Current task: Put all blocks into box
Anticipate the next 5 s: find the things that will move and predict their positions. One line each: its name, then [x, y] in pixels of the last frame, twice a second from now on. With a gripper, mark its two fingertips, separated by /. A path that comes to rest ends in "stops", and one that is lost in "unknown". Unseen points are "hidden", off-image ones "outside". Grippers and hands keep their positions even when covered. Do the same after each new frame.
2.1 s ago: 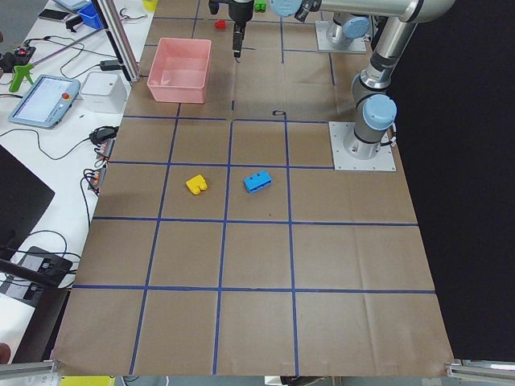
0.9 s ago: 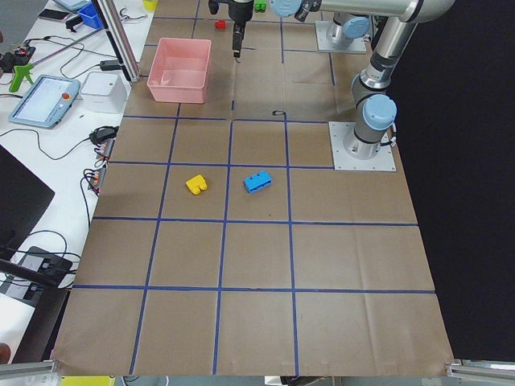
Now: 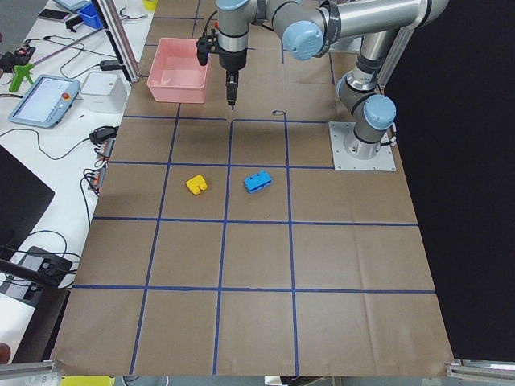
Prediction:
robot's left gripper: [231, 101]/[233, 82] [242, 131]/[238, 109] [250, 137]/[240, 117] [259, 147]/[243, 129] [269, 155]/[251, 141] [264, 173]/[247, 159] [261, 182]/[245, 169] [262, 186]/[247, 173] [263, 189]/[248, 176] [262, 188]/[250, 178] [258, 188]/[248, 179]
robot's right gripper: outside outside outside outside outside outside [257, 4]/outside [257, 5]/outside [259, 8]/[260, 0] stops

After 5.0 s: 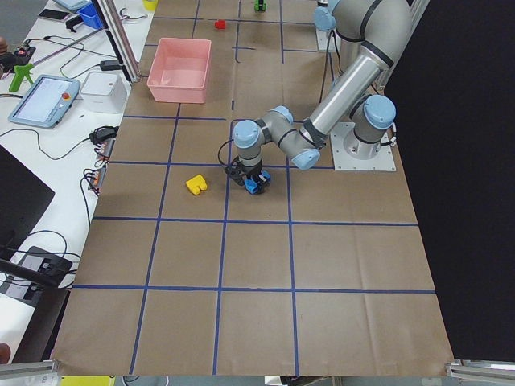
blue block: [257, 182] [245, 159] [233, 136] [218, 108] [201, 76] [187, 68] [178, 65] [175, 62] [176, 63] [175, 66] [169, 68]
green block: [260, 6] hidden hidden hidden hidden [187, 80] stops
robot's left gripper: [259, 188]/[249, 179] [249, 179]/[239, 169] [237, 149]/[227, 138] [220, 112]/[214, 100] [197, 80]/[195, 69] [181, 71]/[181, 60] [178, 73]/[178, 62] [172, 67]/[172, 57] [176, 70]/[175, 61] [169, 70]/[168, 57] [171, 58]/[170, 44]
robot's right gripper: [261, 10]/[262, 3] [259, 4]/outside outside outside [190, 24]/[184, 19] [187, 42]/[180, 39] [189, 39]/[182, 36] [200, 13]/[196, 6] outside [215, 13]/[215, 2] [220, 25]/[221, 14]

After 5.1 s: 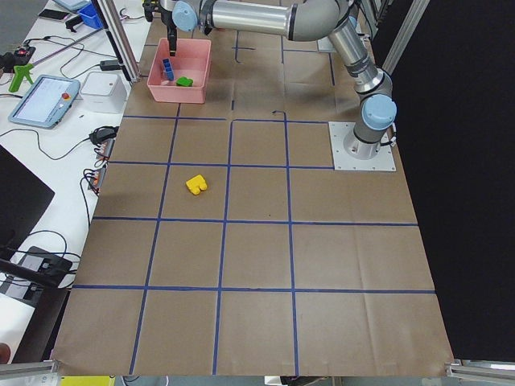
yellow block: [196, 184] [196, 184] [196, 184] [196, 184] [196, 184] [196, 184] [196, 184] [196, 185] [191, 172] [184, 156] [177, 138]
red block: hidden hidden hidden [214, 19] [200, 33] [186, 46] [180, 57] [180, 65] hidden hidden hidden
robot's left gripper: [174, 55]/[172, 40] [180, 76]/[174, 60] [191, 126]/[179, 109] [199, 154]/[183, 138] [202, 169]/[185, 156] [202, 181]/[185, 169] [203, 190]/[188, 177] [206, 191]/[193, 178] [205, 189]/[195, 180] [199, 178]/[189, 168] [187, 148]/[180, 135]
robot's right gripper: [222, 27]/[223, 17] [225, 29]/[226, 20] [226, 28]/[226, 22] [222, 16]/[222, 12] [211, 17]/[211, 13] [189, 47]/[188, 44] [187, 57]/[184, 52] [194, 45]/[191, 36] [221, 12]/[218, 2] outside outside

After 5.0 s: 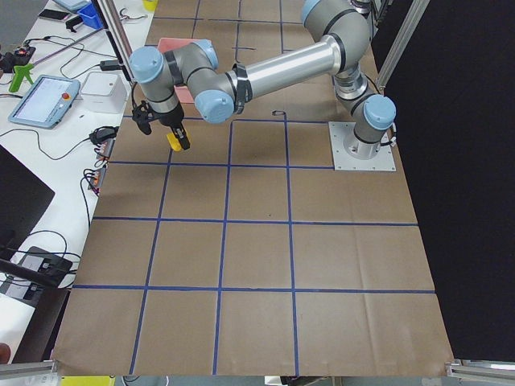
yellow block: [177, 140] [178, 98] [177, 80] [176, 74] [175, 69] [174, 71] [168, 81] stops
robot's left gripper: [187, 150]/[181, 138] [182, 96]/[181, 84] [180, 64]/[179, 53] [178, 69]/[177, 59] [178, 76]/[177, 66] [173, 70]/[173, 57] [176, 58]/[177, 44] [193, 54]/[196, 41] [216, 58]/[221, 43] [231, 59]/[235, 43] [233, 57]/[237, 41]

